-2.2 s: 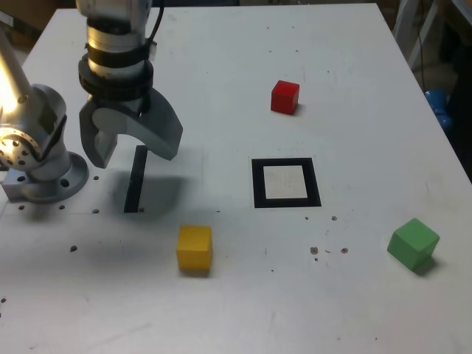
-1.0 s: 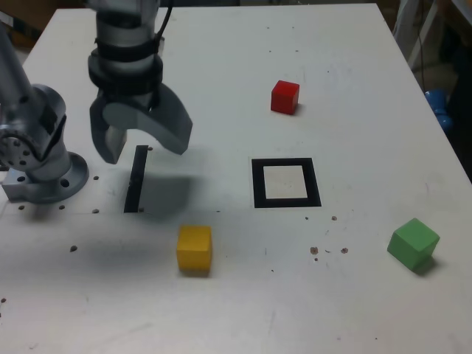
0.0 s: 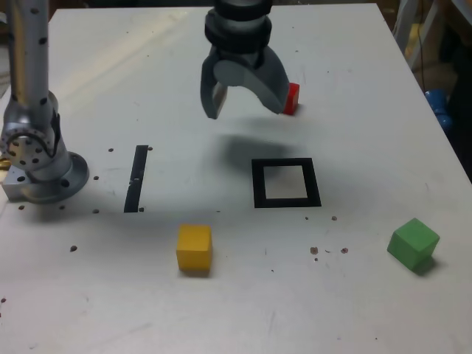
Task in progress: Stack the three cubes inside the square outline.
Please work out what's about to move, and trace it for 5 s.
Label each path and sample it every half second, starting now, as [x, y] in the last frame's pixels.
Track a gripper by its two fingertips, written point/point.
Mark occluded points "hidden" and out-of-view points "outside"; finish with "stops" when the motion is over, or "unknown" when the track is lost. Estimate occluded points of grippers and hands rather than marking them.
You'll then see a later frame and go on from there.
red cube: [285, 97] [285, 97] [285, 97] [286, 98] [285, 99] [286, 113] [286, 138] [284, 161] [283, 172] stops
gripper: [280, 126]/[221, 111] [301, 110]/[248, 94] [314, 114]/[268, 99] [295, 109]/[277, 104] [293, 109]/[277, 104] [298, 115]/[281, 110] [296, 149]/[276, 147] [294, 172]/[274, 170] [326, 184]/[268, 179] [322, 178]/[260, 173] [278, 175]/[212, 167]

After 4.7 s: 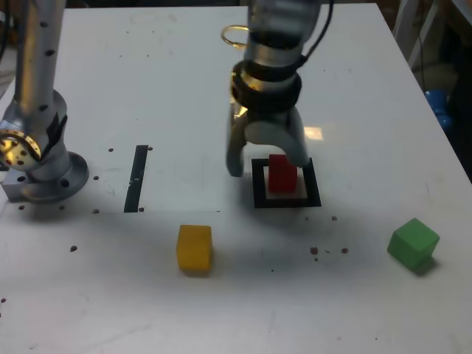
yellow cube: [194, 247] [194, 247] [194, 247] [194, 247] [194, 247] [212, 215] [236, 175] [259, 136] [273, 140] [284, 145] [284, 152]
gripper: [305, 171]/[241, 165] [255, 192]/[184, 183] [230, 235]/[155, 221] [223, 262]/[157, 248] [195, 263]/[171, 259] [195, 262]/[172, 258] [223, 215]/[201, 211] [267, 153]/[245, 150] [288, 157]/[267, 153] [292, 164]/[271, 159] [328, 174]/[264, 159]

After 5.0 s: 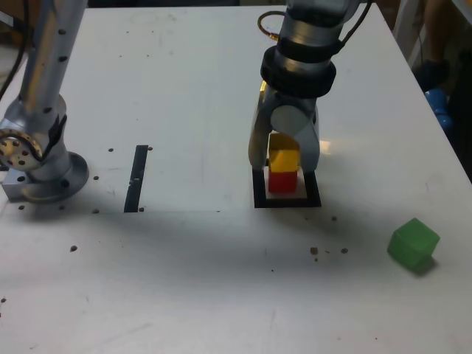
green cube: [413, 244] [413, 244] [413, 244] [413, 244] [413, 244] [413, 244] [413, 244] [413, 244] [397, 238] [360, 183] [324, 128]
gripper: [328, 174]/[264, 159] [328, 159]/[262, 146] [349, 109]/[278, 94] [404, 149]/[331, 120] [444, 203]/[371, 161] [439, 252]/[375, 202] [435, 282]/[382, 235] [409, 266]/[385, 245] [406, 264]/[383, 244] [370, 201]/[346, 185] [339, 138]/[311, 132]

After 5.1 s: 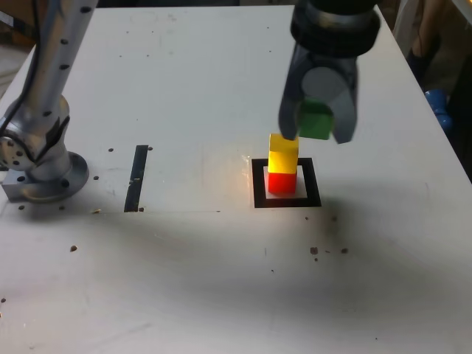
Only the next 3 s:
green cube: [316, 117] [297, 120] [288, 125] [287, 129] stops
gripper: [329, 138]/[302, 133] [306, 138]/[280, 133] [310, 145]/[274, 138] [335, 150]/[267, 135] [316, 124]/[246, 112] [243, 128]/[174, 117] [195, 158]/[129, 147]

